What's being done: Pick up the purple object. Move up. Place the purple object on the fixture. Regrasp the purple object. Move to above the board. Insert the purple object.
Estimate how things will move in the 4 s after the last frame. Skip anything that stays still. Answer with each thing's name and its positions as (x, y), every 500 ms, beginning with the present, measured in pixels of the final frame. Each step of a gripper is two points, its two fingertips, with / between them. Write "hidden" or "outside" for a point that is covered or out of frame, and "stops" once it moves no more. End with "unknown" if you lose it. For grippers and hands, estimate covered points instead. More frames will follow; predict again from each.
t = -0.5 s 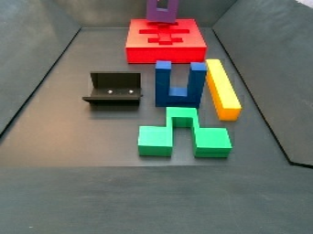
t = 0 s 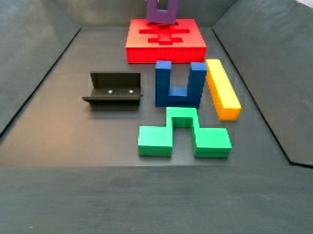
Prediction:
purple U-shaped block: (162, 9) (163, 9) (163, 9) (164, 9) (163, 9) (164, 10) (164, 10) (165, 12) (165, 16)
gripper: outside outside/(157, 1) outside/(158, 0) outside/(158, 1) outside/(158, 1) (147, 0)/(158, 2) (147, 0)/(158, 2) (148, 3)/(159, 5) (148, 10)/(159, 11)

